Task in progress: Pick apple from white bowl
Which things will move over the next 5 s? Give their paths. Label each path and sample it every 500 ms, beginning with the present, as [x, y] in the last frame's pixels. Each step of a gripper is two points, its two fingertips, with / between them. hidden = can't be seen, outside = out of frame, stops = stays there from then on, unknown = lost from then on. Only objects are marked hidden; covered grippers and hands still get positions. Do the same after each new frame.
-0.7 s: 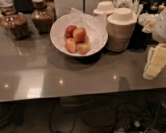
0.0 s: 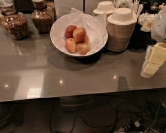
robot gripper: [145, 75]/[142, 29] [136, 71]/[134, 29] [127, 68]/[126, 28] [119, 68]/[124, 30] [105, 60]/[118, 25] [99, 51]/[113, 17] [90, 48]/[105, 14] [81, 47]/[95, 15] [74, 46]/[86, 17] [74, 45]/[86, 17] [74, 45]/[86, 19]

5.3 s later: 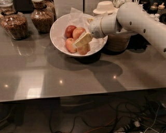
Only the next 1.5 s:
robot gripper: [74, 46]/[85, 21] [74, 44]/[84, 25] [73, 41]/[82, 28] [74, 40]/[83, 27]

